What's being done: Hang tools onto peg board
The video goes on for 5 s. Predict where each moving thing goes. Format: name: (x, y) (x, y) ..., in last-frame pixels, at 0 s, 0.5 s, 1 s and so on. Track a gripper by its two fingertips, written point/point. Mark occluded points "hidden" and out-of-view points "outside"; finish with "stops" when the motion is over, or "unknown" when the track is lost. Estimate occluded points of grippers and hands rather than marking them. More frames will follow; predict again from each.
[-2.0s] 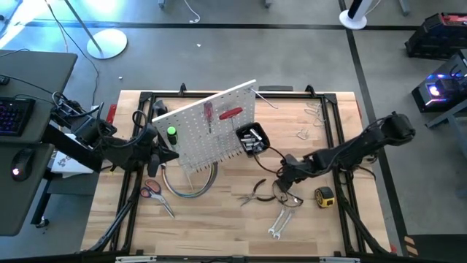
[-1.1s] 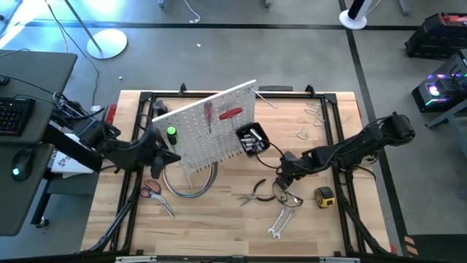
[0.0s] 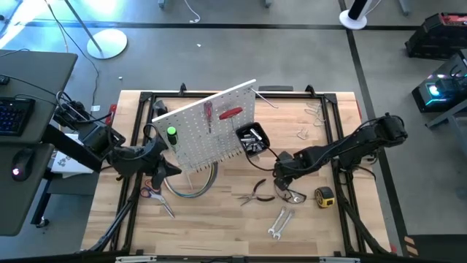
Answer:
silver ratcheting wrench: (290, 192) (290, 192) (291, 188) (293, 175) (287, 147) (284, 140) (287, 152) (279, 166) (274, 189) (270, 189) (265, 185)
robot's left gripper: (182, 171)/(182, 171) (182, 171)/(182, 171) (183, 171)/(183, 171) (184, 168)/(184, 168) (190, 159)/(190, 159) (228, 174)/(228, 176) (218, 235)/(216, 237) (220, 225)/(220, 231) (251, 201)/(248, 207) (268, 199)/(261, 205) (272, 200)/(268, 205)
robot's right gripper: (282, 178)/(287, 173) (281, 177)/(286, 173) (288, 170)/(288, 170) (289, 158)/(289, 158) (286, 131)/(286, 131) (283, 122)/(283, 122) (283, 134)/(283, 134) (278, 139)/(278, 139) (269, 171)/(269, 171) (263, 172)/(263, 172) (260, 165)/(260, 165)

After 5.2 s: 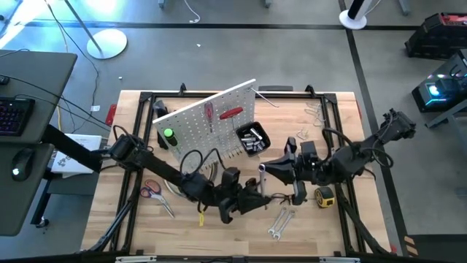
silver ratcheting wrench: (263, 184) (266, 180) (272, 177) (281, 141) (282, 124) (277, 121) (272, 117) (269, 118) (267, 109) stops
robot's left gripper: (270, 201)/(269, 201) (269, 201)/(269, 202) (280, 188)/(280, 188) (290, 149)/(290, 149) (288, 134)/(288, 134) (286, 130)/(286, 130) (279, 122)/(282, 124) (271, 126)/(279, 130) (261, 133)/(269, 139) (269, 147)/(276, 154) (277, 180)/(279, 191)
robot's right gripper: (260, 166)/(260, 166) (261, 170)/(260, 165) (289, 165)/(287, 155) (296, 153)/(296, 144) (300, 150)/(299, 141) (300, 150)/(299, 142) (300, 151)/(298, 143) (300, 153)/(298, 145) (300, 155)/(298, 146) (299, 154)/(297, 146) (298, 173)/(298, 173)

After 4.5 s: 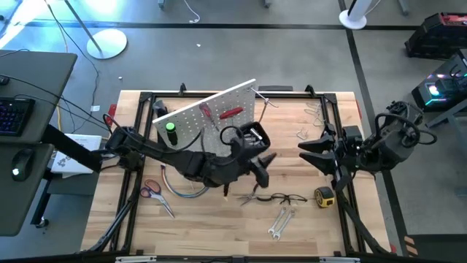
small silver wrench: (277, 221) (277, 221) (277, 221) (277, 221) (277, 221) (272, 216) (262, 207) stops
robot's left gripper: (269, 147)/(276, 154) (277, 180)/(279, 191) (248, 218)/(248, 231) (224, 207)/(229, 216) (224, 208)/(229, 217) (223, 206)/(228, 215) (209, 190)/(213, 200) (208, 184)/(212, 195) stops
robot's right gripper: (299, 154)/(297, 146) (298, 173)/(298, 173) (300, 242)/(297, 230) (296, 244)/(292, 231) (290, 228)/(286, 217) (289, 218)/(288, 217) (286, 216)/(286, 216) (292, 218)/(292, 217) (299, 218)/(299, 210) (297, 221)/(297, 213) (294, 219)/(295, 211)

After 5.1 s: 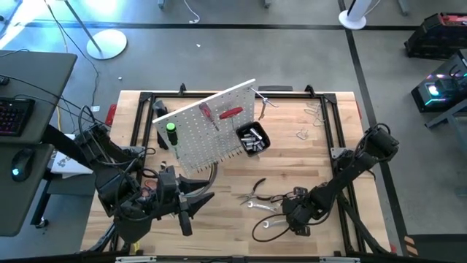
large silver wrench: (279, 223) (281, 221) (281, 208) (285, 194) (276, 210) (267, 226) (261, 224) (258, 225) (256, 226) (256, 224) (258, 222)
robot's left gripper: (210, 182)/(215, 193) (211, 182)/(215, 193) (211, 170)/(217, 184) (214, 170)/(219, 186) (245, 214)/(250, 222) (263, 225)/(268, 230) (265, 231)/(270, 235) (252, 214)/(259, 221) (256, 225)/(262, 231) (257, 226)/(258, 226) (257, 226)/(257, 226)
robot's right gripper: (295, 217)/(295, 211) (298, 212)/(298, 212) (297, 202)/(297, 201) (296, 187)/(296, 187) (285, 209)/(285, 209) (274, 205)/(274, 205) (270, 202)/(270, 202) (269, 205)/(269, 205) (265, 201)/(265, 201) (268, 201)/(268, 201) (271, 201)/(267, 190)

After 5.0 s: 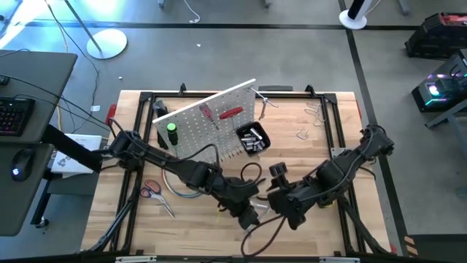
large silver wrench: (258, 222) (248, 206) (265, 170) (277, 142) (279, 129) (276, 122) (270, 118) (268, 114) stops
robot's left gripper: (257, 226)/(257, 226) (248, 209)/(248, 209) (269, 156)/(269, 156) (280, 141)/(280, 141) (282, 132)/(282, 132) (277, 124)/(277, 124) (270, 121)/(276, 126) (252, 114)/(261, 126) (245, 190)/(244, 205) (216, 226)/(218, 239) (218, 220)/(221, 232)
robot's right gripper: (271, 201)/(267, 190) (283, 184)/(282, 169) (280, 180)/(283, 166) (285, 162)/(288, 148) (287, 166)/(290, 151) (287, 166)/(289, 152) (287, 170)/(288, 155) (287, 172)/(288, 156) (292, 204)/(291, 190) (268, 233)/(267, 220) (273, 219)/(271, 208)

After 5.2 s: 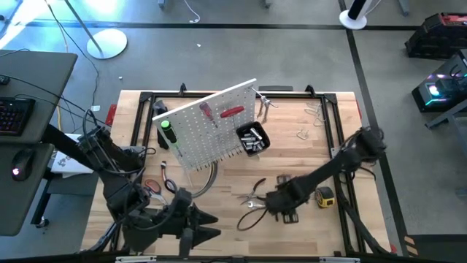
small silver wrench: (262, 207) (262, 207) (262, 207) (263, 206) (266, 200) (273, 200) (273, 207) (280, 211) (286, 215) (290, 214) (290, 207)
robot's left gripper: (218, 220)/(221, 232) (224, 211)/(227, 223) (225, 211)/(228, 223) (225, 211)/(229, 223) (227, 212)/(230, 224) (236, 211)/(235, 228) (252, 186)/(254, 200) (251, 195)/(253, 205) (243, 211)/(247, 222) (241, 215)/(245, 227) (240, 218)/(245, 229)
robot's right gripper: (284, 209)/(282, 198) (279, 213)/(280, 203) (276, 209)/(277, 201) (276, 211)/(277, 204) (281, 203)/(281, 203) (290, 200)/(290, 200) (283, 200)/(283, 200) (286, 213)/(286, 213) (277, 206)/(277, 206) (298, 211)/(298, 211) (292, 200)/(293, 192)

